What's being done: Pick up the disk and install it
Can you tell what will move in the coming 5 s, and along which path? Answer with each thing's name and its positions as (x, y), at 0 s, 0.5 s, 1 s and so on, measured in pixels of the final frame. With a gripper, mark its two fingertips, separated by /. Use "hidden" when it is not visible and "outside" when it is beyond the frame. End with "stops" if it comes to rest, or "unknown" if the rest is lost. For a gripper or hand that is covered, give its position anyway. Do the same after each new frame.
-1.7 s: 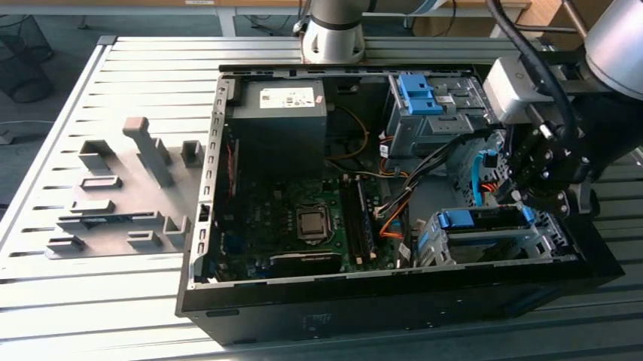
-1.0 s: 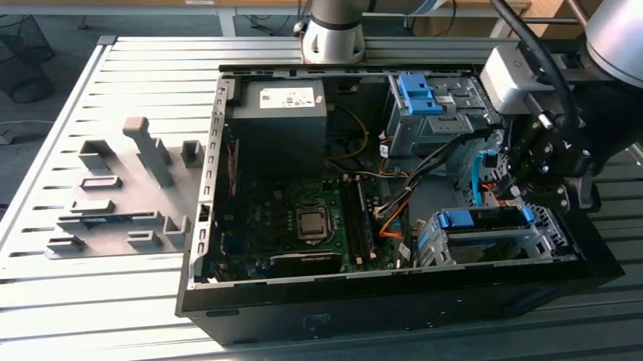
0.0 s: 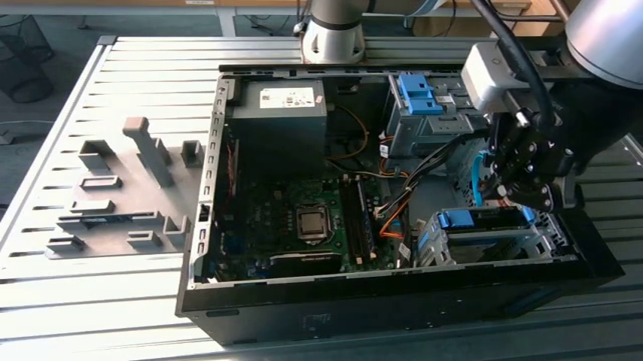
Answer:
gripper: (495, 192)/(495, 192) (497, 188)/(498, 189) (498, 185)/(498, 186) (493, 185)/(493, 185) (493, 181)/(493, 182) (493, 177)/(493, 177) (492, 171)/(492, 172) stops

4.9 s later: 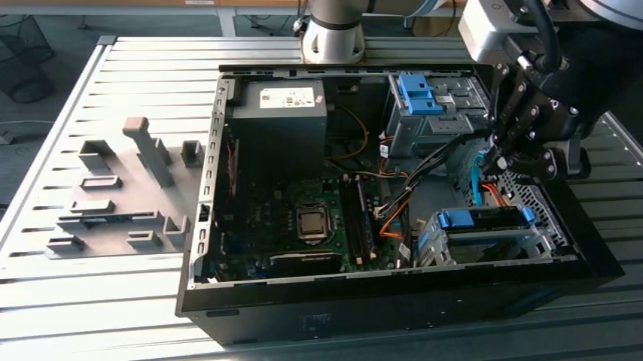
gripper: (494, 167)/(494, 168) (492, 162)/(492, 162) (489, 153)/(490, 154) (489, 147)/(489, 148) (489, 148)/(489, 148) (489, 149)/(490, 149) (487, 144)/(488, 148) (486, 143)/(490, 152) (485, 143)/(492, 156) (486, 148)/(493, 161) (487, 152)/(494, 166)

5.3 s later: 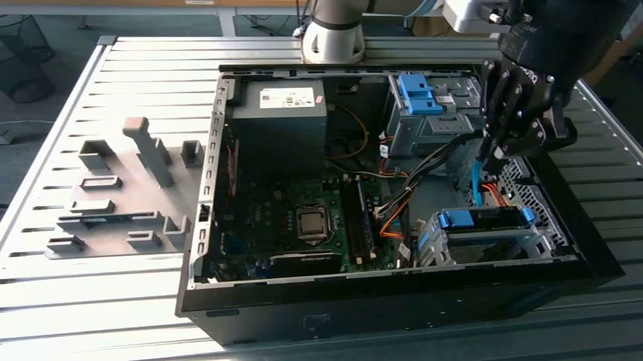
gripper: (488, 156)/(495, 168) (493, 164)/(495, 168) (495, 166)/(497, 170) (496, 167)/(501, 175) (498, 170)/(503, 178) (497, 178)/(499, 181) (493, 170)/(494, 174) (491, 172)/(493, 176) (492, 178)/(493, 182) stops

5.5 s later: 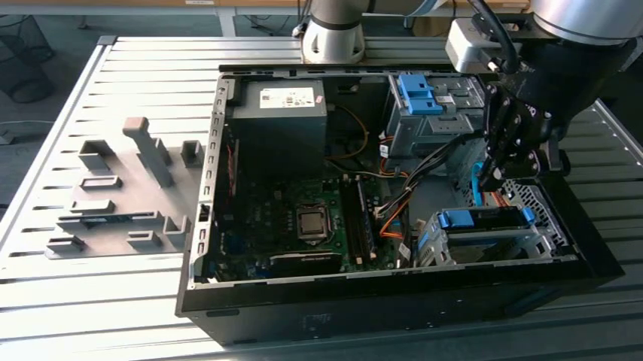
gripper: (491, 178)/(493, 182) (488, 172)/(490, 176) (487, 172)/(489, 176) (489, 176)/(490, 180) (489, 181)/(491, 185) (487, 179)/(489, 183) (488, 185)/(490, 189) (490, 189)/(492, 194) (491, 192)/(493, 197) (492, 195)/(493, 200) (492, 199)/(493, 203)

